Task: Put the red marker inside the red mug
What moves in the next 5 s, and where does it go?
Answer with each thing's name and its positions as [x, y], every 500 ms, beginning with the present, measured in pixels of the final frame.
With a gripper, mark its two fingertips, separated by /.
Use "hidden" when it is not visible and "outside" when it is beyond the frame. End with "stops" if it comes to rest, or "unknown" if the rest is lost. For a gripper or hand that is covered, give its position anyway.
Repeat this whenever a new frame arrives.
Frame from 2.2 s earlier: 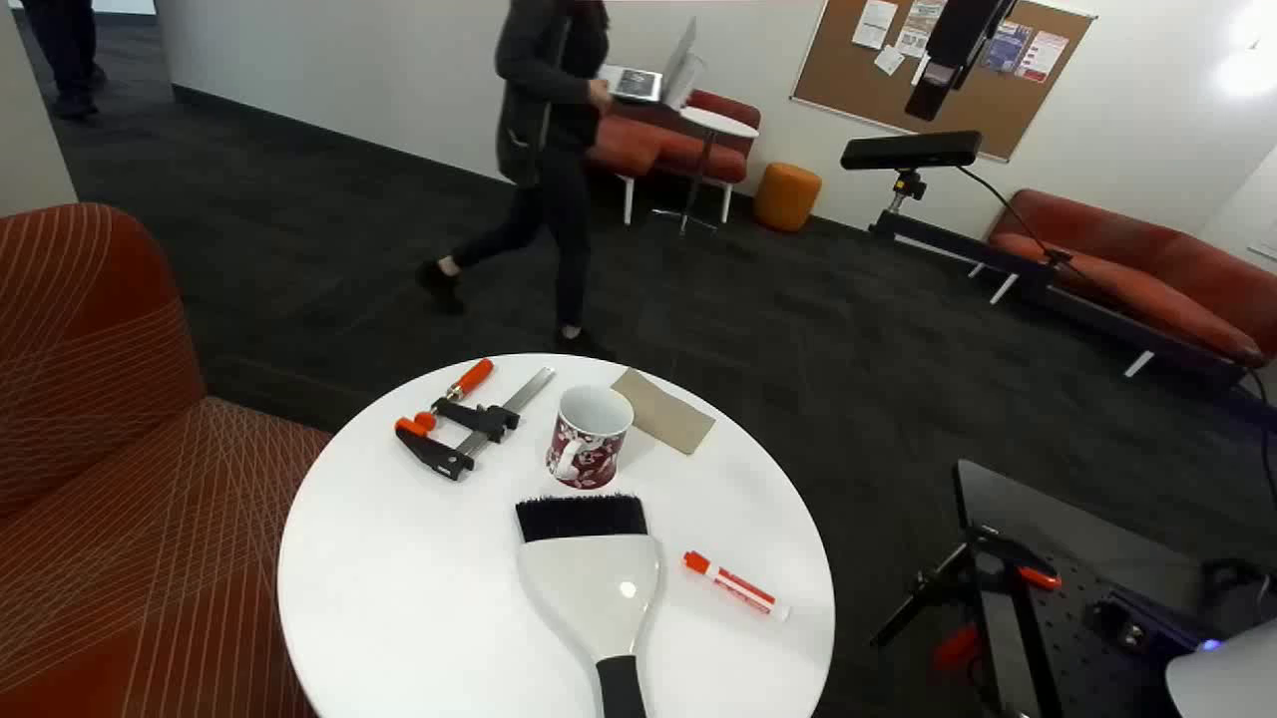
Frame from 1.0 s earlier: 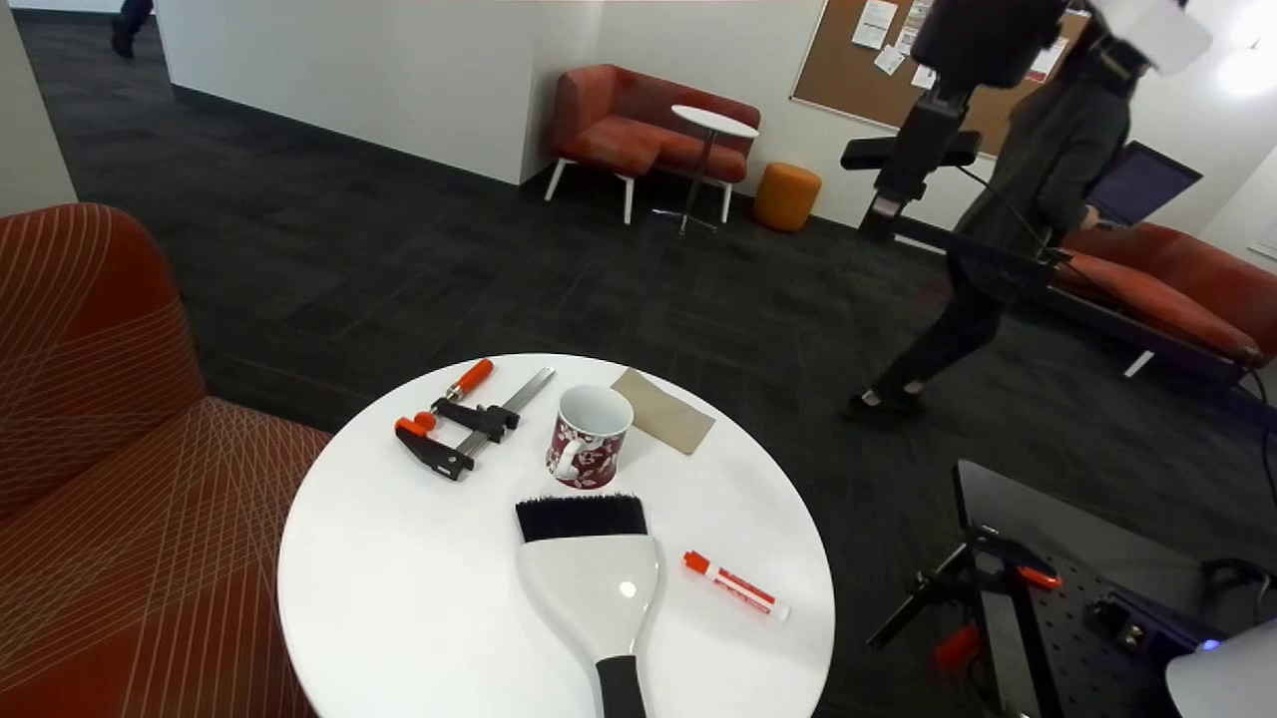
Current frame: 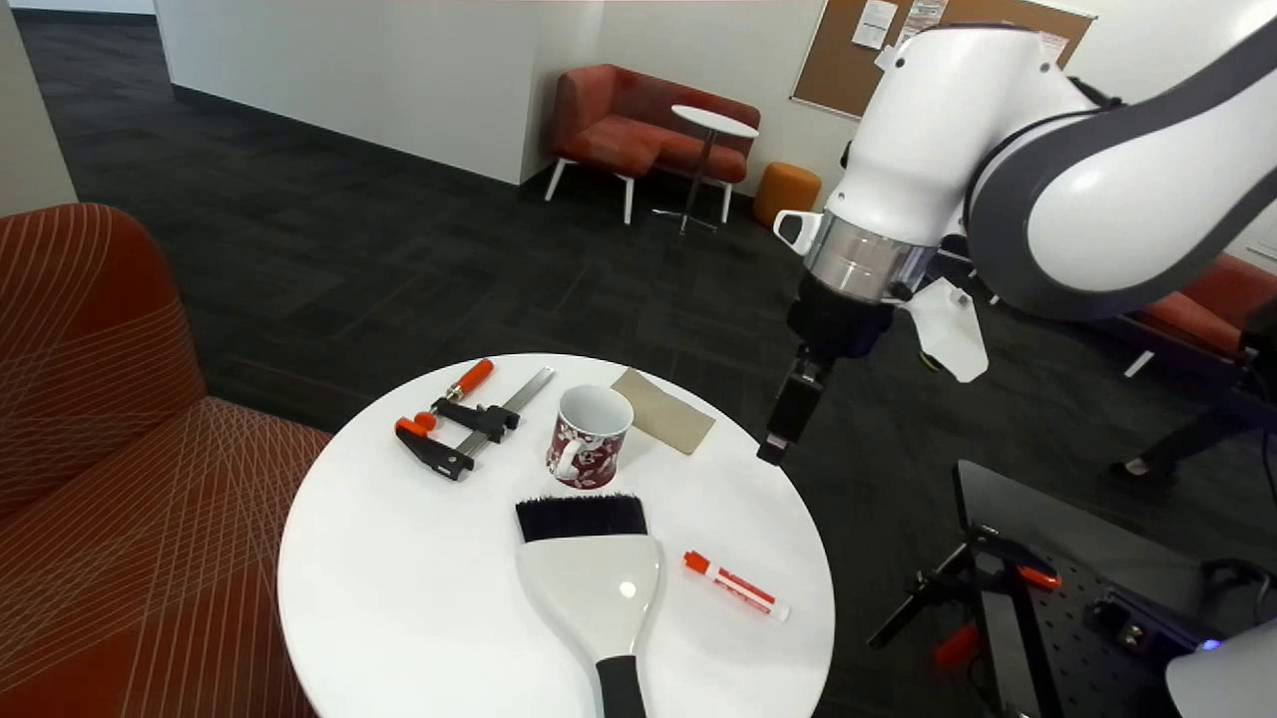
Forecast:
red and white marker: [736, 584] [736, 584] [736, 584] [736, 584] [736, 584] [736, 584] [730, 573] [713, 545] [693, 501] [668, 433] [657, 401]
gripper: [786, 409]/[768, 455] [781, 417]/[762, 464] [763, 456]/[745, 507] [739, 494]/[718, 545] [728, 516]/[706, 567] [722, 535]/[702, 585] [714, 555]/[706, 575] [690, 548]/[685, 559] [661, 474]/[655, 485] [629, 391]/[622, 400] [625, 383]/[617, 392]

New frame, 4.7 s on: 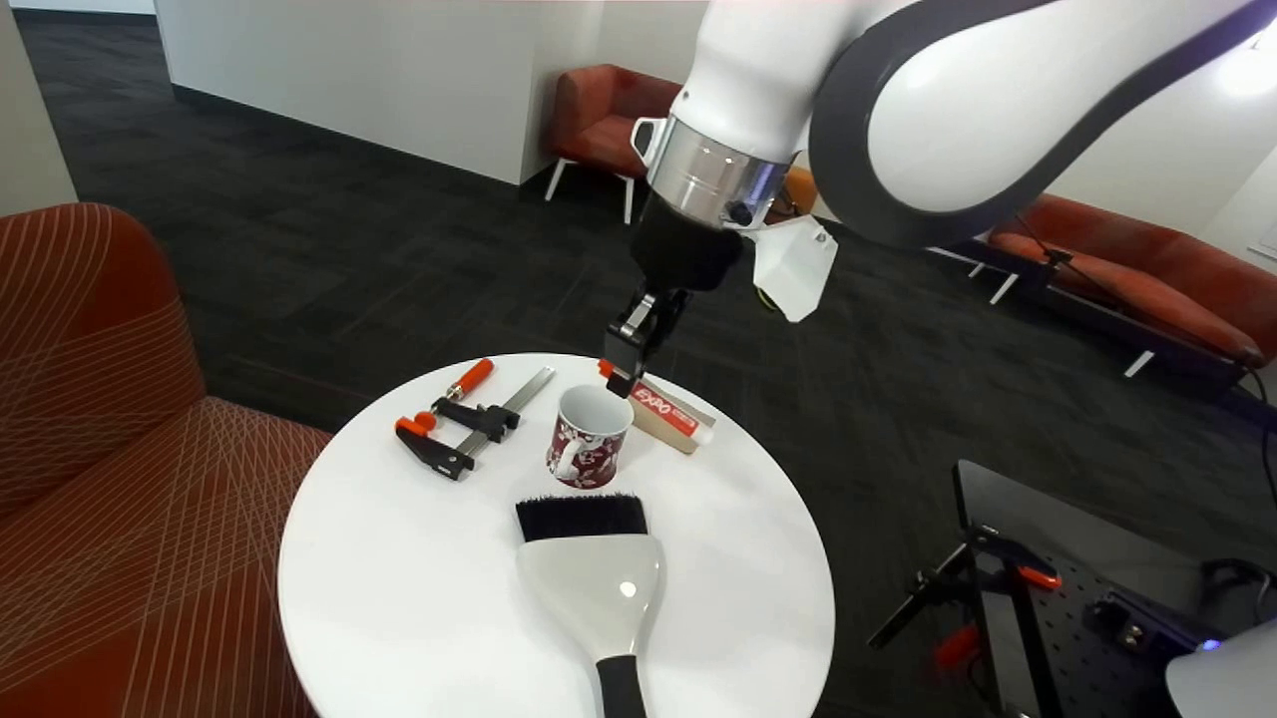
red and white marker: [657, 401] [657, 401] [643, 380] [628, 358] [616, 342] [604, 326] [592, 330] hidden hidden [589, 390] [589, 405]
gripper: [624, 380]/[616, 389] [624, 382]/[616, 391] [619, 346]/[608, 354] [609, 330]/[596, 337] [595, 292]/[581, 298] [596, 289]/[582, 295] [580, 289]/[565, 294] [593, 309]/[578, 313] [596, 332]/[581, 336] [586, 359]/[572, 364] [589, 382]/[566, 392]

